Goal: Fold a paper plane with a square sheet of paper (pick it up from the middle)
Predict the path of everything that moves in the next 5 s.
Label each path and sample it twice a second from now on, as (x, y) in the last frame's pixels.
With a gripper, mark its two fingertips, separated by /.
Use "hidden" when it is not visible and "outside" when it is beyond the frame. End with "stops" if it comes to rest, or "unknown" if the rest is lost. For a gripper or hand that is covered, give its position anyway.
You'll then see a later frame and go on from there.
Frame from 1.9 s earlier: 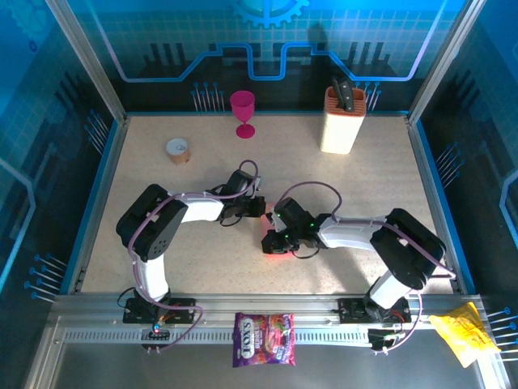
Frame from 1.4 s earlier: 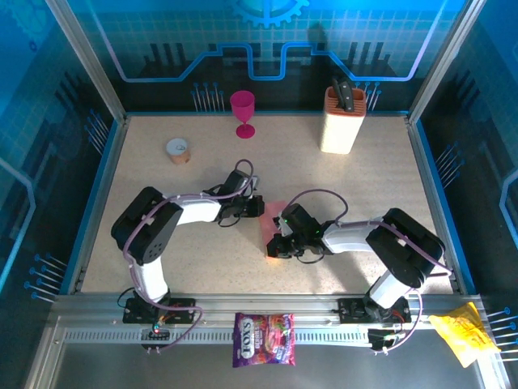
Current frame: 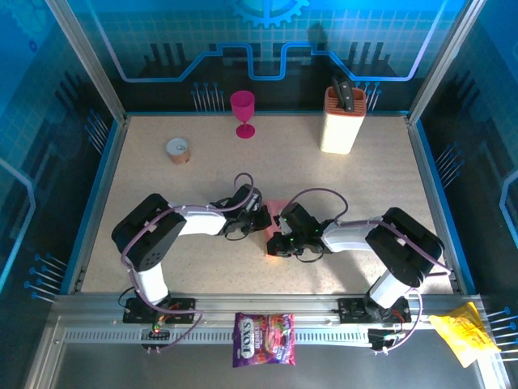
robot's left gripper: (268, 221)/(268, 221) (263, 207)/(264, 207) (265, 200)/(265, 200) (253, 188)/(254, 188) (267, 198)/(268, 198) (266, 203)/(267, 203) stops
robot's right gripper: (269, 252)/(269, 252) (269, 252)/(269, 252) (268, 250)/(268, 250) (267, 250)/(268, 250) (267, 250)/(268, 250) (268, 250)/(268, 250) (270, 232)/(270, 232) (263, 223)/(263, 223) (262, 224)/(262, 224) (262, 233)/(262, 233) (265, 251)/(265, 251)

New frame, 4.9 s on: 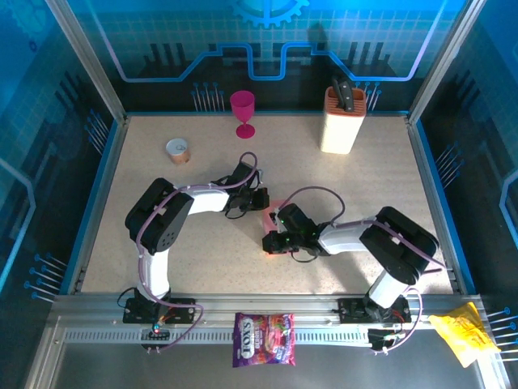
robot's left gripper: (266, 203)/(266, 203) (266, 202)/(266, 202) (271, 204)/(276, 203) (272, 217)/(276, 216) stops
robot's right gripper: (264, 247)/(264, 247) (288, 254)/(288, 254) (305, 230)/(316, 234) (297, 238)/(306, 241) (291, 242)/(301, 245) (291, 243)/(300, 246) (287, 242)/(294, 244) (290, 240)/(296, 242) (293, 241)/(298, 242) (294, 242)/(299, 243) (290, 240)/(297, 242)

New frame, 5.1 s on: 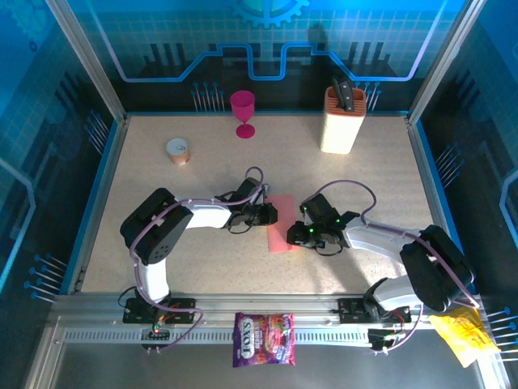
robot's left gripper: (272, 218)/(276, 218) (272, 218)/(276, 218) (272, 218)/(276, 218) (273, 218)/(276, 218) (273, 218)/(276, 218) (272, 218)/(275, 218) (268, 216)/(277, 216) (270, 239)/(284, 245) (279, 241)/(295, 253) (285, 241)/(294, 248) (290, 242)/(291, 242)
robot's right gripper: (289, 239)/(296, 241) (291, 242)/(298, 244) (292, 239)/(299, 241) (291, 235)/(297, 238) (291, 235)/(296, 238) (289, 224)/(294, 226) stops

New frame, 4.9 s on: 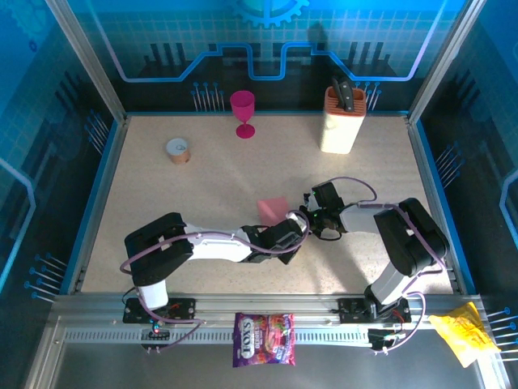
robot's left gripper: (290, 242)/(291, 243) (292, 243)/(293, 243) (293, 245)/(293, 245) (289, 239)/(290, 239) (282, 233)/(282, 233) (280, 231)/(280, 231) (277, 234)/(278, 234) stops
robot's right gripper: (288, 226)/(290, 227) (295, 210)/(301, 213) (289, 210)/(289, 210) (289, 217)/(289, 217) stops

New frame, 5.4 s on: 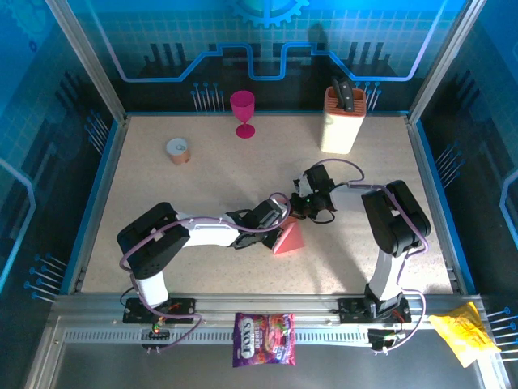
robot's left gripper: (275, 232)/(275, 232) (276, 232)/(277, 233) (277, 233)/(277, 233) (277, 233)/(278, 233) (278, 233)/(278, 233) (278, 233)/(278, 233) (278, 233)/(278, 233) (278, 233)/(278, 233) (276, 232)/(277, 233) (286, 237)/(287, 238) (287, 238)/(288, 238)
robot's right gripper: (285, 214)/(285, 214) (287, 199)/(289, 200) (287, 225)/(288, 225) (289, 231)/(289, 231) (290, 232)/(290, 232) (294, 231)/(294, 231) (294, 229)/(294, 229) (288, 236)/(288, 236) stops

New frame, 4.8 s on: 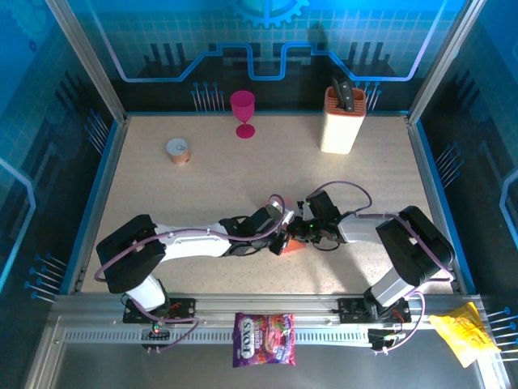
robot's left gripper: (287, 238)/(288, 238) (280, 248)/(281, 248) (283, 246)/(284, 247) (282, 248)/(283, 248) (278, 254)/(279, 255) (265, 264)/(266, 265) (277, 248)/(277, 248) stops

